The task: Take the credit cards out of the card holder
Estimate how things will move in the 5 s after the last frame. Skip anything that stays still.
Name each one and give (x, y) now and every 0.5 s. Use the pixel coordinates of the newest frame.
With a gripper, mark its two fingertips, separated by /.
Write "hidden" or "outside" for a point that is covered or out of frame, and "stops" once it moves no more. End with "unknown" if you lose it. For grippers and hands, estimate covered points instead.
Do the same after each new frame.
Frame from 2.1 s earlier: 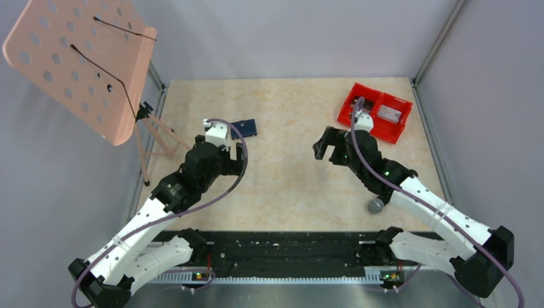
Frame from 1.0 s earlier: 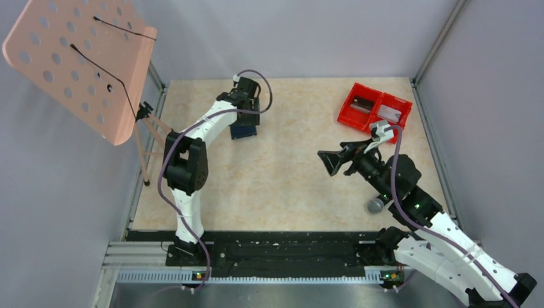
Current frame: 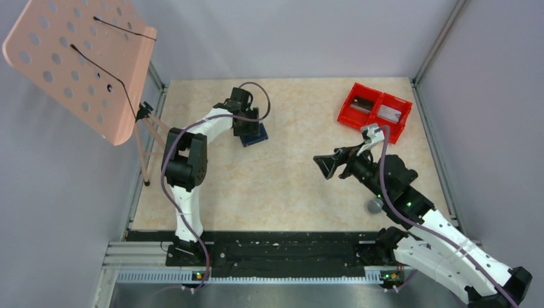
blue card holder: (253, 134) (265, 147) (270, 152) (272, 154) (273, 156) (279, 168) (285, 180) (288, 184) stops
robot's left gripper: (247, 136)/(259, 135) (267, 157)/(278, 157) (255, 143)/(266, 142) (257, 146)/(267, 147) (264, 149)/(267, 150) (273, 166)/(274, 166) (277, 177)/(278, 176) (278, 179)/(280, 179) (284, 173)/(290, 173) (283, 179)/(290, 179) (283, 181)/(290, 181)
robot's right gripper: (315, 156)/(334, 149) (314, 155)/(333, 151) (308, 160)/(321, 157) (307, 160)/(319, 158) (305, 163)/(318, 161) (301, 169)/(311, 171) (293, 177)/(302, 181) (295, 178)/(296, 179) stops

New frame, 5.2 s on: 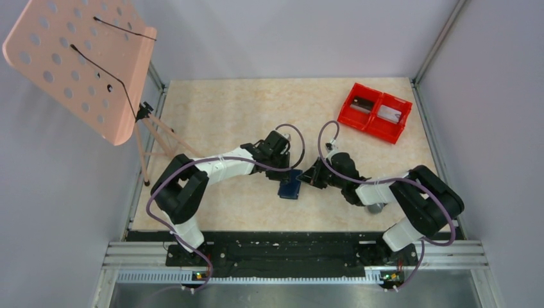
robot's left gripper: (286, 180)/(289, 181) (284, 180)/(284, 180) (278, 178)/(278, 178) (279, 181)/(279, 181) (279, 183)/(279, 183) stops
robot's right gripper: (298, 177)/(299, 177) (300, 177)/(300, 177) (301, 174)/(311, 176) (291, 175)/(311, 176) (286, 179)/(309, 179) (290, 178)/(310, 178) (295, 176)/(310, 175) (309, 172)/(325, 173) (291, 178)/(314, 177) (285, 184)/(308, 183) (281, 183)/(304, 181)

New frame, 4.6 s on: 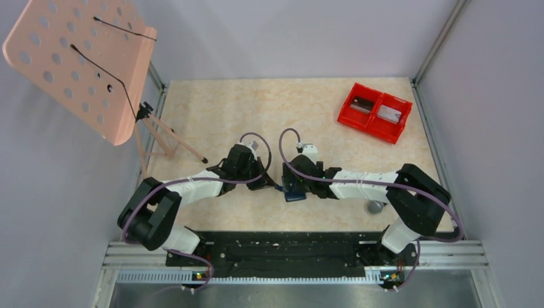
robot's right gripper: (284, 184)/(307, 183) (281, 182)/(304, 181) (289, 180)/(307, 179) (299, 176)/(316, 175) (318, 176)/(330, 177) (318, 174)/(329, 175) (286, 173)/(294, 173) (279, 182)/(288, 181) (290, 186)/(302, 185) stops

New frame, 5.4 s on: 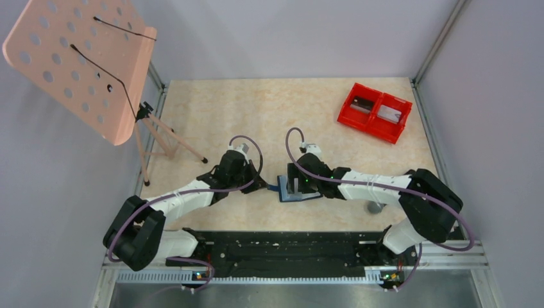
robot's left gripper: (267, 185)/(267, 185) (267, 184)/(267, 184) (266, 184)/(266, 184) (266, 185)/(266, 185) (265, 186)/(265, 186) (265, 186)/(265, 186) (265, 186)/(265, 186) (263, 188)/(263, 187) (267, 179)/(270, 178) (277, 185)/(278, 185) (277, 190)/(277, 190)
robot's right gripper: (288, 187)/(307, 185) (301, 185)/(313, 184) (311, 183)/(318, 183) (315, 185)/(321, 184) (309, 181)/(317, 181) (290, 172)/(295, 172) (288, 181)/(293, 181) (298, 186)/(302, 186) (296, 186)/(299, 186) stops

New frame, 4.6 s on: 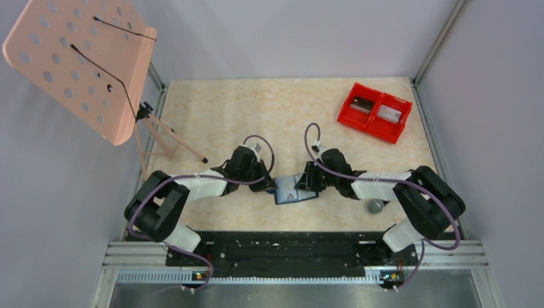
silver credit card: (287, 190) (289, 189) (291, 187) (300, 184) (301, 184) (302, 184) (303, 184) (307, 179) (304, 169) (298, 175) (299, 172)
robot's left gripper: (277, 187)/(277, 187) (277, 190)/(277, 190) (278, 190)/(278, 190) (279, 189)/(279, 189) (279, 189)/(279, 189) (279, 189)/(279, 189) (279, 190)/(279, 190) (279, 189)/(280, 189) (278, 175)/(285, 173) (283, 173)/(291, 173) (292, 171)/(292, 171)
robot's right gripper: (296, 186)/(299, 186) (294, 187)/(296, 187) (297, 186)/(297, 186) (304, 184)/(304, 184) (306, 183)/(306, 183) (302, 183)/(305, 184) (302, 185)/(302, 185) (312, 172)/(312, 172) (310, 163)/(310, 163) (302, 167)/(302, 167) (303, 165)/(304, 165)

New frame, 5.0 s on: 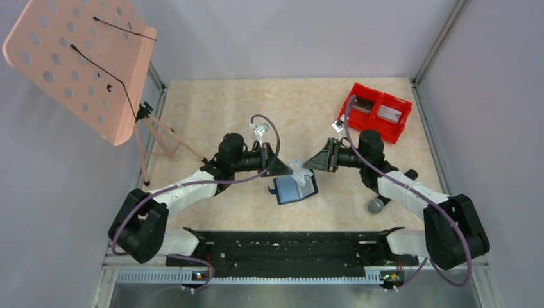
silver credit card: (299, 172) (298, 163) (298, 158) (309, 134) (354, 106) (380, 111) (390, 110) stops
robot's left gripper: (292, 170)/(292, 170) (292, 163)/(292, 163) (291, 159)/(291, 159) (279, 163)/(289, 161) (262, 157)/(279, 159) (233, 155)/(254, 159) (221, 152)/(243, 155) (220, 152)/(243, 155) (220, 152)/(242, 155) (223, 153)/(245, 156) (249, 165)/(266, 164)
robot's right gripper: (303, 165)/(304, 165) (303, 157)/(305, 158) (304, 158)/(305, 159) (309, 144)/(309, 144) (370, 102)/(370, 102) (394, 109)/(394, 109) (396, 105)/(396, 106) (396, 107)/(397, 108) (401, 100)/(405, 103) (396, 101)/(400, 104) (354, 114)/(359, 117)

